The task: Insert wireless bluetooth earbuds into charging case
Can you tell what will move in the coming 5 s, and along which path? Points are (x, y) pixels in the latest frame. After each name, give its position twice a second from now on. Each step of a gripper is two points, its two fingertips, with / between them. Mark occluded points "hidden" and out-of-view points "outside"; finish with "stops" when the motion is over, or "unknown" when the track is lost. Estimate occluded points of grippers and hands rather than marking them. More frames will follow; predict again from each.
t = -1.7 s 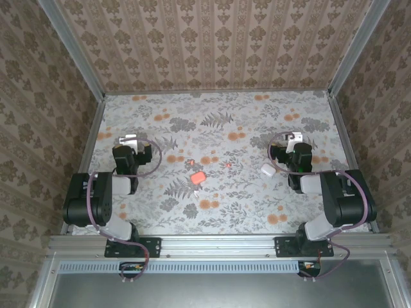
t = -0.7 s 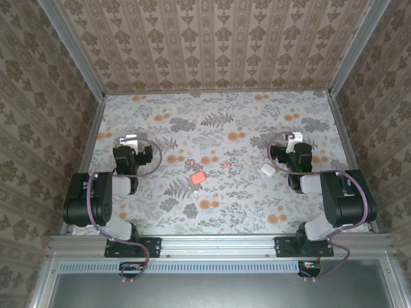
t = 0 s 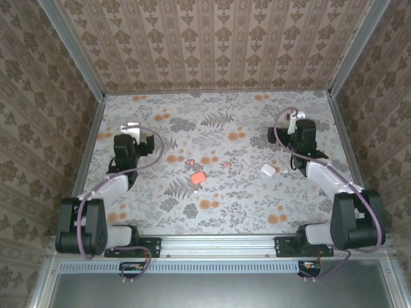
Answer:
white charging case: (268, 170) (268, 170) (268, 170) (268, 170) (268, 170) (268, 170) (266, 170) (262, 167) hidden (210, 156) (207, 157)
robot's left gripper: (126, 134)/(148, 134) (138, 139)/(159, 140) (146, 150)/(166, 151) (148, 151)/(168, 152) (148, 151)/(168, 152) (149, 151)/(169, 153) (149, 152)/(169, 153) (159, 152)/(176, 154) (182, 162)/(193, 171) (198, 159)/(206, 170) (199, 157)/(207, 168)
robot's right gripper: (272, 129)/(295, 128) (265, 159)/(287, 161) (265, 169)/(287, 173) (263, 174)/(285, 177) (261, 173)/(282, 176) (257, 168)/(275, 170) (257, 168)/(272, 170) (256, 165)/(269, 167) (228, 160)/(240, 159) (206, 157)/(217, 156) (201, 157)/(210, 156)

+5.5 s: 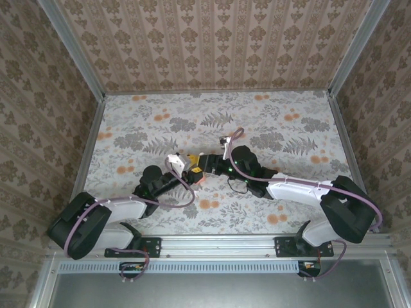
white charging case: (202, 158) (202, 158) (203, 160) (206, 161) (210, 163) (213, 165) (212, 167) (214, 171) (217, 176) (217, 179) (215, 179)
robot's left gripper: (200, 158)/(206, 166) (199, 159)/(203, 164) (200, 160)/(203, 164) (205, 162)/(207, 165) (208, 162)/(209, 165) (210, 163)/(211, 167) (211, 165)/(211, 169) (208, 159)/(210, 174) (206, 167)/(208, 182) (208, 170)/(210, 186) (209, 173)/(210, 187)
robot's right gripper: (197, 159)/(206, 158) (196, 160)/(205, 159) (195, 160)/(207, 158) (206, 157)/(219, 151) (226, 164)/(233, 151) (219, 176)/(220, 160) (216, 170)/(216, 165) (223, 172)/(223, 167) (222, 178)/(222, 174) (221, 181)/(220, 177) (217, 183)/(216, 179)

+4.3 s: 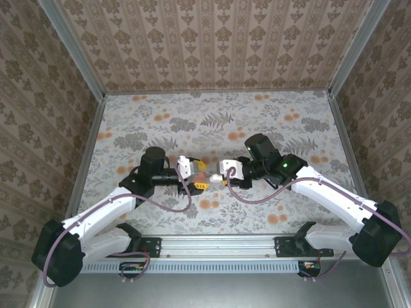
white charging case: (218, 178) (216, 179) (214, 179) (214, 177) (215, 177) (214, 177) (213, 177) (213, 175) (213, 173) stops
robot's left gripper: (207, 169)/(209, 185) (208, 171)/(210, 187) (210, 178)/(210, 185) (211, 176)/(211, 181) stops
robot's right gripper: (221, 180)/(221, 176) (218, 183)/(217, 179) (216, 182)/(215, 178) (221, 185)/(220, 172) (219, 179)/(218, 173) (218, 180)/(217, 176) (217, 179)/(216, 175) (217, 180)/(216, 174) (219, 176)/(219, 166) (220, 173)/(220, 162) (221, 169)/(222, 158)

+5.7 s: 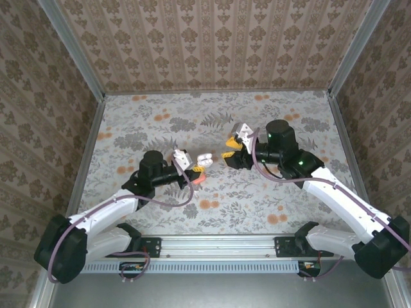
white charging case: (205, 161) (182, 150) (163, 147) (158, 149) (157, 149) (157, 149) (157, 150) (164, 153) (178, 155) (188, 156) (192, 157)
white earbud: (196, 193) (196, 193) (196, 193) (196, 193) (196, 193) (196, 193) (197, 193) (197, 193) hidden (205, 158) (197, 154)
robot's left gripper: (202, 163)/(204, 167) (180, 154)/(182, 156) (162, 153)/(165, 153) (158, 153)/(161, 154) (157, 153)/(160, 153) (156, 153)/(160, 153) (157, 154)/(160, 154) (162, 157)/(165, 157) (180, 159)/(182, 161) (188, 160)/(190, 162) (194, 162)/(195, 164)
robot's right gripper: (221, 155)/(226, 144) (209, 169)/(218, 163) (200, 183)/(212, 180) (195, 187)/(205, 186) (191, 190)/(201, 189) (191, 191)/(199, 190) (193, 191)/(199, 190) (197, 190)/(202, 190) (202, 178)/(206, 178) (206, 163)/(210, 162) (198, 155)/(201, 153)

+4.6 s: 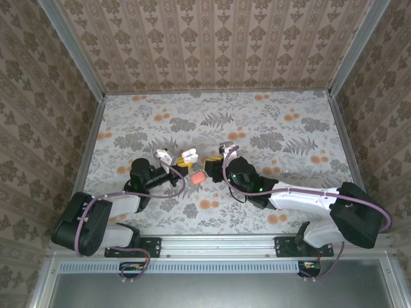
white earbud: (205, 158) (195, 153) (190, 153) (189, 152) (189, 150) (187, 149) (186, 150) (185, 151) (186, 151) (187, 152) (193, 155)
robot's right gripper: (205, 160)/(209, 159) (196, 155)/(199, 153) (191, 154)/(194, 152) (189, 153)/(192, 151) (188, 151)/(191, 149) (187, 150)/(190, 148) (185, 152)/(188, 149) (185, 152)/(188, 149) (186, 152)/(189, 150) (187, 152)/(190, 150) (192, 154)/(195, 152)

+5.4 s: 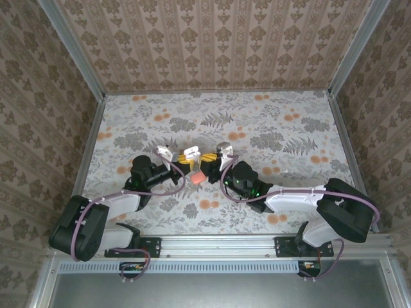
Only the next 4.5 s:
white charging case: (192, 154) (192, 154) (194, 156) (195, 158) (194, 157) (193, 158) (192, 158) (191, 158) (192, 160) (195, 162)
white earbud: (200, 157) (211, 162) hidden hidden hidden hidden (238, 202) (237, 203) (237, 201) (238, 197)
robot's right gripper: (200, 157)/(204, 155) (222, 171)/(225, 170) (233, 188)/(237, 187) (235, 197)/(239, 196) (235, 198)/(241, 197) (238, 192)/(247, 191) (237, 199)/(248, 196) (234, 203)/(243, 200) (235, 201)/(241, 200) (236, 198)/(241, 197)

